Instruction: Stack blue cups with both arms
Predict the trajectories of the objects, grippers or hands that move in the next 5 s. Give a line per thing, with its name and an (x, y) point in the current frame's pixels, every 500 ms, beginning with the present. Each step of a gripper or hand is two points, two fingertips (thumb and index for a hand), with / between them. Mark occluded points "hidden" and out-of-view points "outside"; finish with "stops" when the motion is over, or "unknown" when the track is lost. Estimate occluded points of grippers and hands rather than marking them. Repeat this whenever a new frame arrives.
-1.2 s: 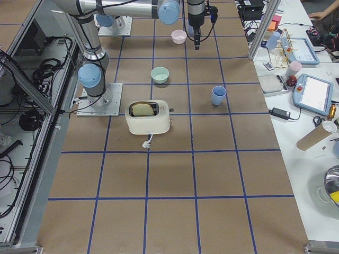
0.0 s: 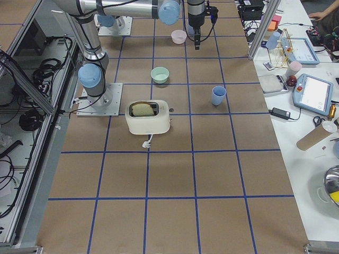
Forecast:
blue cup: (218, 96) (218, 96) (218, 96) (218, 96) (218, 96) (218, 96) (218, 96) (217, 93) (215, 84) (213, 73) (195, 55)
blue cup: (192, 28) (192, 28) (192, 27) (192, 26) (190, 29) (186, 37) (181, 46) (171, 50) (169, 51) stops
right gripper: (197, 50)/(197, 47) (200, 55)/(200, 53) (203, 62)/(203, 59) (215, 82)/(214, 79) (221, 95)/(221, 92) (220, 99)/(220, 95) (220, 102)/(219, 99) (219, 98)/(219, 95) (217, 87)/(217, 85) (214, 75)/(214, 73) (195, 57)/(195, 54)
left gripper: outside outside outside outside (189, 29)/(190, 27) (184, 37)/(185, 35) (179, 46)/(179, 43) (169, 49)/(169, 47) (172, 37)/(172, 35) (177, 21)/(178, 19) outside

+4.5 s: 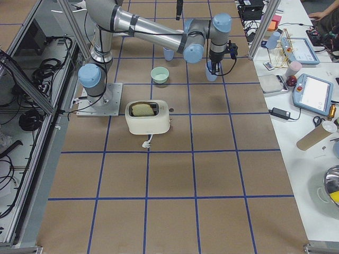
blue cup: (212, 72) (193, 53) (175, 36) (173, 38) (171, 39) (169, 41) (169, 44) stops
right gripper: (214, 75)/(214, 72) (194, 55)/(194, 53) (175, 38)/(175, 36) (173, 39)/(173, 37) (171, 41)/(171, 38) (169, 42)/(169, 40) (176, 45)/(176, 43) (184, 47)/(184, 44) (192, 47)/(192, 44) (196, 46)/(196, 43) (195, 45)/(195, 43)
human hand: (313, 20)/(308, 15) (313, 20)/(308, 15) (313, 20)/(308, 15) (313, 20)/(308, 15) (313, 20)/(308, 15) (313, 20)/(308, 15) (313, 20)/(308, 15) (313, 20)/(308, 15) (313, 20)/(308, 15) (314, 17)/(310, 13) (319, 10)/(315, 8)

